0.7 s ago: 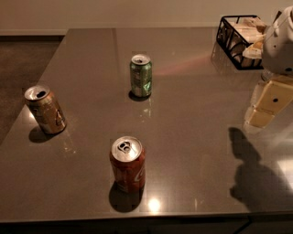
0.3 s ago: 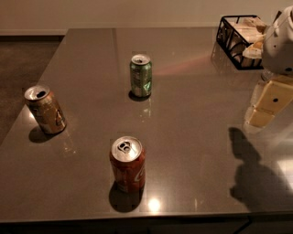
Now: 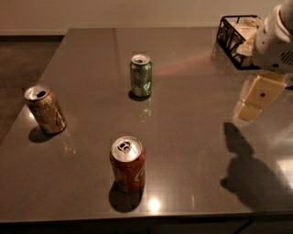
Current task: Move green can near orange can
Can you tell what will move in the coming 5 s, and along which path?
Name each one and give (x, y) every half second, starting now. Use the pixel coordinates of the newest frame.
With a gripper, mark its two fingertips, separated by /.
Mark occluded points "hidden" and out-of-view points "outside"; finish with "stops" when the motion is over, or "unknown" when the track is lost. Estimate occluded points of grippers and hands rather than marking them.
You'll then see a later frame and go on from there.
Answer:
green soda can: (141, 76) (141, 76) (141, 76) (141, 76) (141, 76) (141, 76) (141, 76) (139, 75) (126, 76) (107, 80) (87, 91)
robot gripper: (239, 122)/(239, 50) (212, 109)/(222, 49) (187, 101)/(203, 48) (166, 95)/(185, 48) (151, 91)/(170, 48) (136, 87)/(155, 48) (130, 83)/(144, 50) (129, 76)/(137, 57) (116, 74)/(123, 59) (97, 79)/(104, 62) (76, 92)/(82, 73)

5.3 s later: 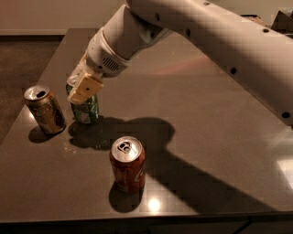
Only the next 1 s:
green soda can: (83, 100) (79, 106) (78, 107)
robot gripper: (72, 101)/(79, 81) (68, 108)/(74, 87) (67, 110)/(73, 89)

